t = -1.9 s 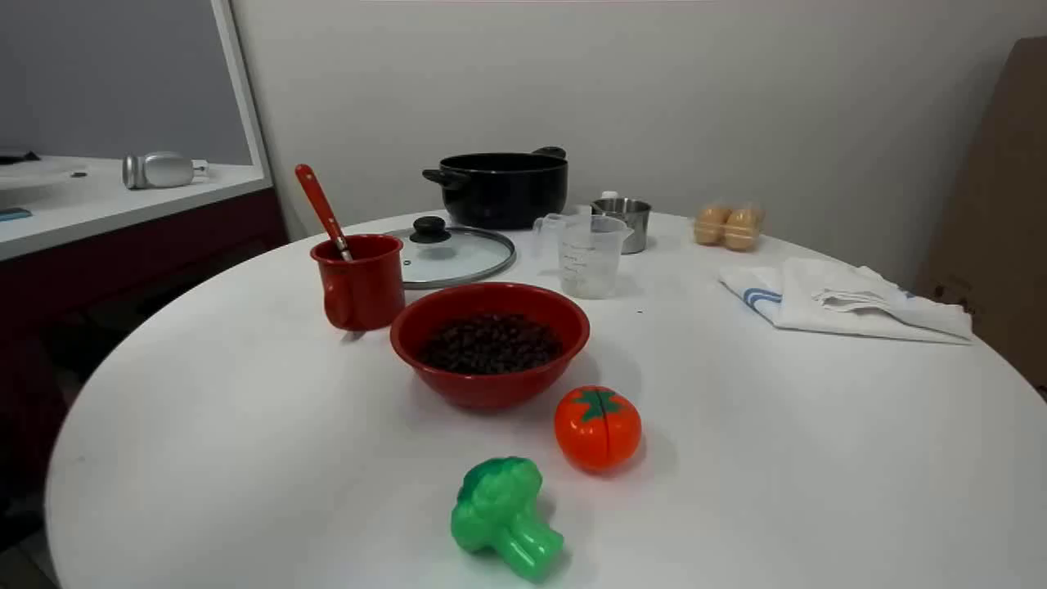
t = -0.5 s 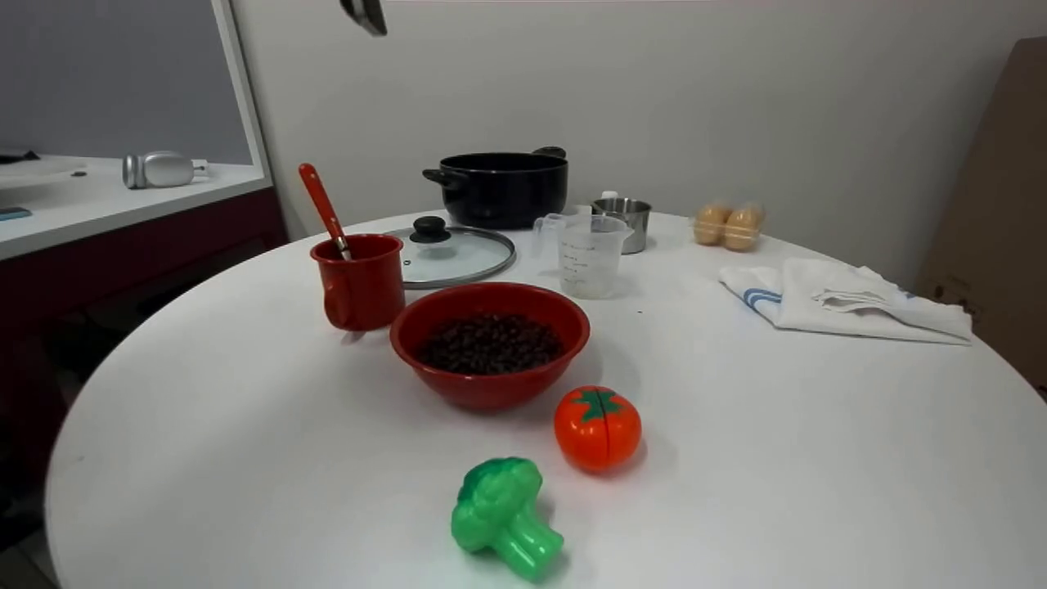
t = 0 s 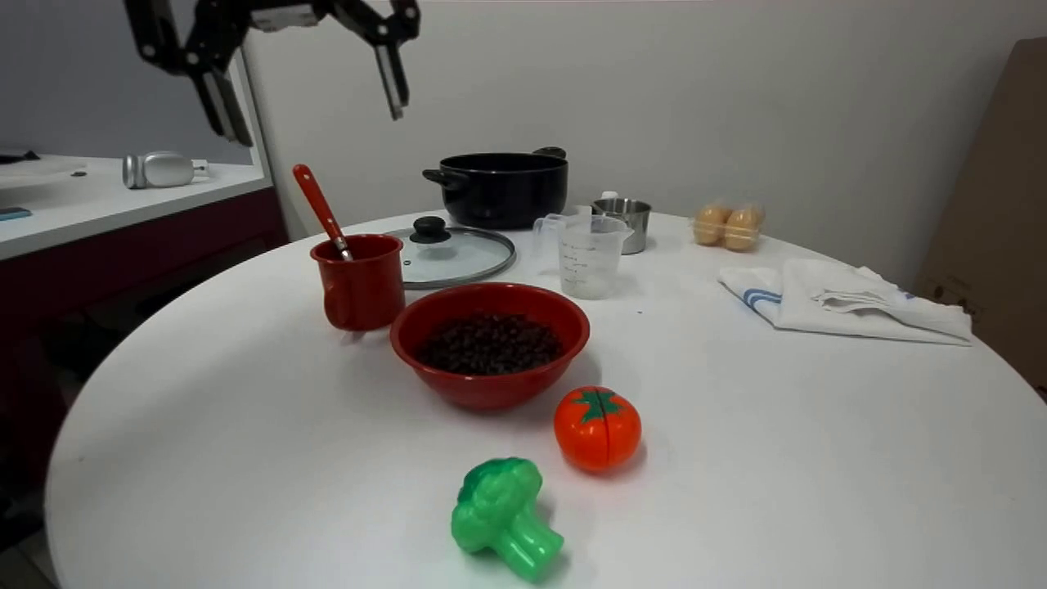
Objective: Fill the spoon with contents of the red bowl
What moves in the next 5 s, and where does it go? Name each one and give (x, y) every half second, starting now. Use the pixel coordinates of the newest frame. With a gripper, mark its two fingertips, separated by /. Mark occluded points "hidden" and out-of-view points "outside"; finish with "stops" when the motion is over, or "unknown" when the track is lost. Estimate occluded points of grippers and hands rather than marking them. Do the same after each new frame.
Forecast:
gripper: (399, 114)/(257, 144) (267, 88)/(126, 111) (295, 89)/(152, 113) (365, 66)/(252, 88) (356, 158)/(258, 176) (328, 158)/(238, 177) (325, 144)/(240, 163) (326, 158)/(245, 176) (314, 180)/(281, 188) (318, 182)/(299, 187) (349, 169)/(284, 180)

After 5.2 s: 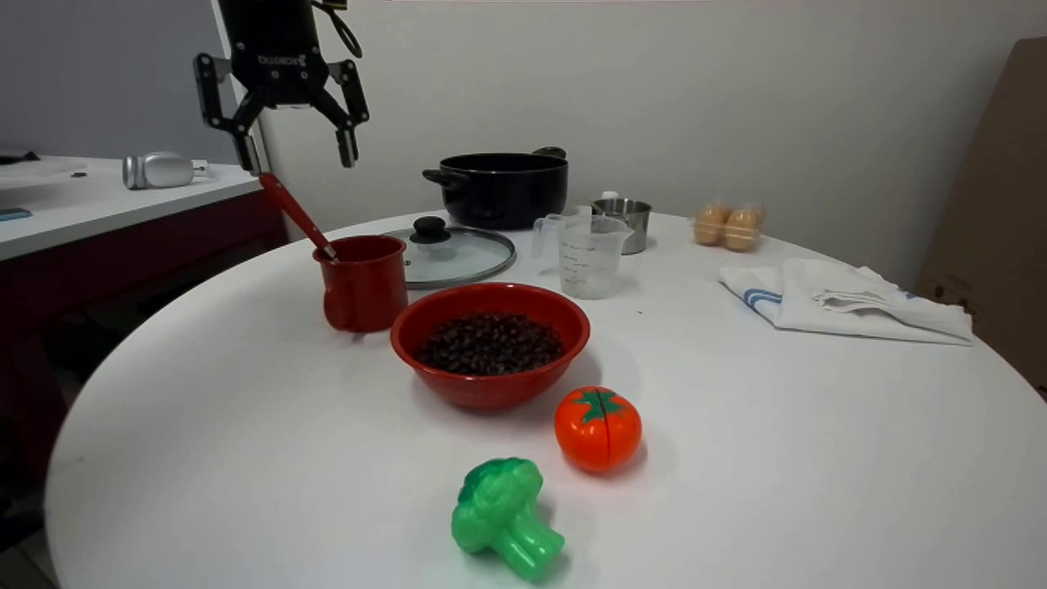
gripper: (346, 166)/(264, 176) (263, 175)/(166, 175) (258, 159)/(166, 152) (286, 154)/(208, 149) (279, 166)/(211, 165) (288, 185)/(226, 189) (287, 209)/(254, 214) (302, 197)/(260, 202) (309, 196)/(283, 200) (303, 199)/(287, 201) (306, 194)/(273, 199)

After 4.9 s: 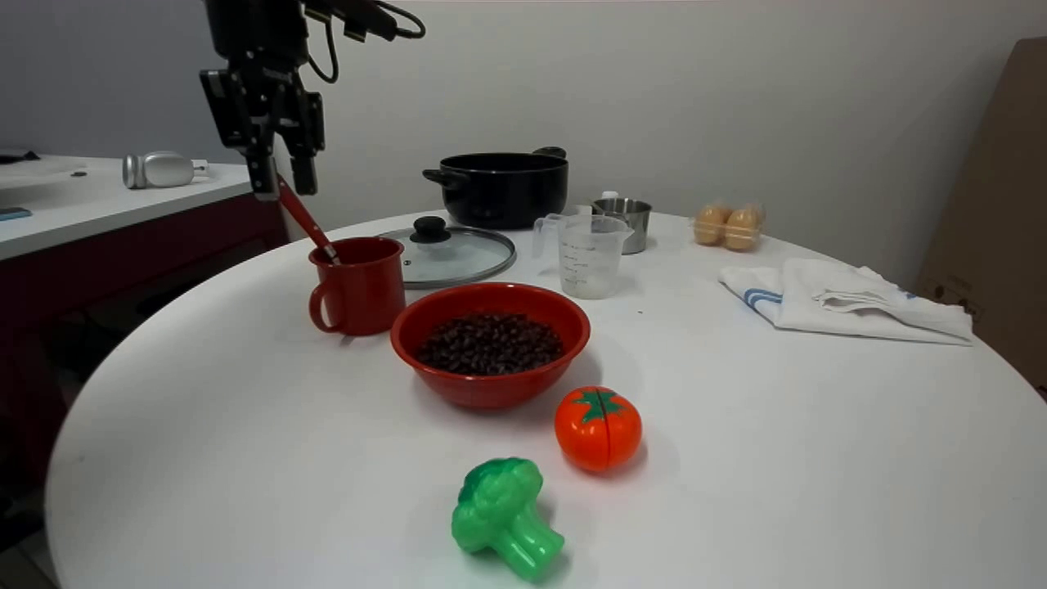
red-handled spoon: (324, 242) (321, 241) (312, 217) (338, 125) (395, 113) (426, 168) (432, 206) (425, 227) (435, 259) (467, 303) (494, 340)
red bowl of dark beans: (489, 344) (489, 344) (489, 344) (489, 344) (489, 344) (489, 344) (485, 341) (474, 336) (472, 336) (492, 350) (532, 373)
toy tomato: (597, 429) (597, 429) (597, 429) (597, 429) (597, 429) (597, 429) (597, 429) (597, 429) (597, 429) (608, 435) (640, 455)
gripper: (307, 194)/(272, 198) (290, 200)/(279, 201) (279, 169)/(265, 171) (306, 53)/(291, 54) (375, 32)/(359, 34) (411, 103)/(394, 104) (432, 133)/(414, 133) (422, 160)/(404, 160) (422, 192)/(404, 192) (443, 247)/(426, 251) (447, 275)/(431, 281)

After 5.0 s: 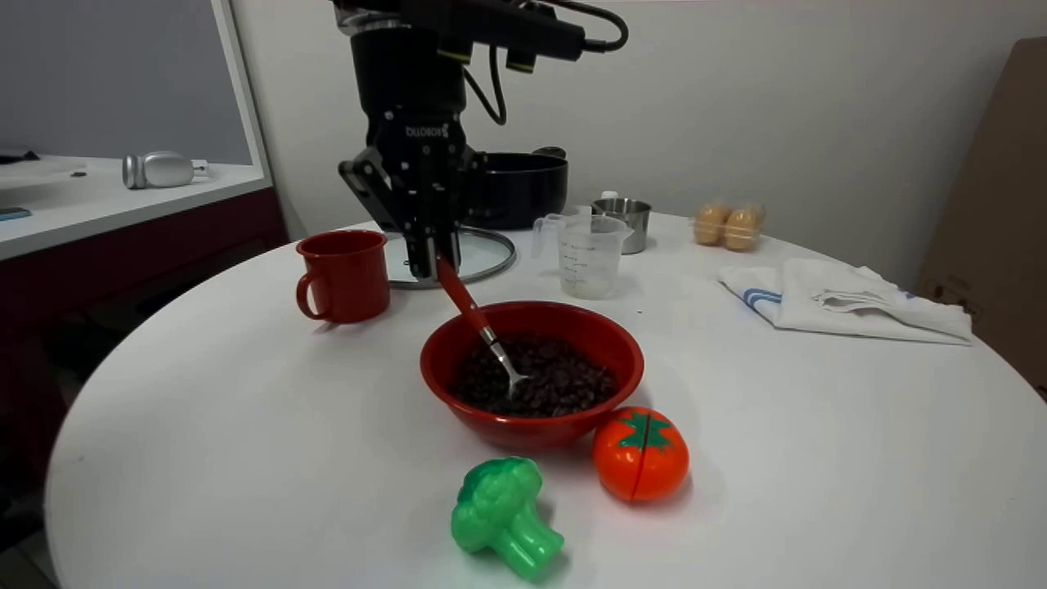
red-handled spoon: (494, 340) (499, 334) (502, 323) (497, 327) (478, 349) (473, 328) (473, 286) (487, 224) (496, 190) stops
gripper: (447, 275)/(431, 281) (448, 271)/(433, 278) (444, 265)/(430, 271) (441, 272)/(427, 279) (414, 296)/(399, 303) (399, 276)/(384, 282) (392, 239)/(376, 244) (402, 183)/(387, 188) (420, 124)/(404, 127) (424, 110)/(408, 112) (419, 127)/(402, 130)

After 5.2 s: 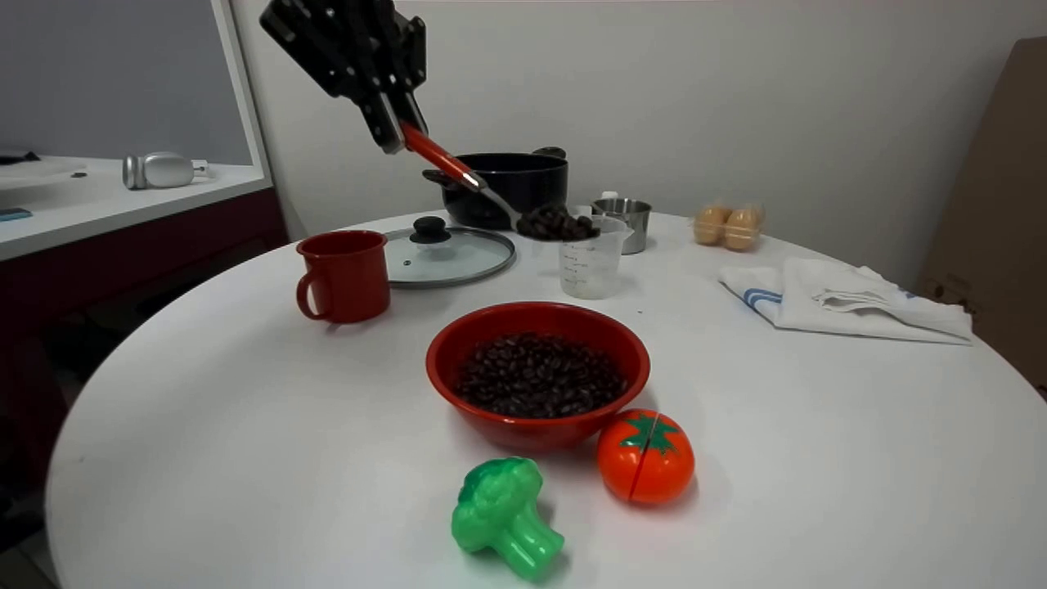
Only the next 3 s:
red-handled spoon: (496, 185) (489, 231) (482, 277) (479, 299) stops
gripper: (420, 145)/(403, 148) (415, 201)/(398, 204) (424, 220)/(408, 224) (431, 253)/(415, 257) (451, 240)/(433, 243) (473, 248)/(411, 257) (474, 185)/(383, 197)

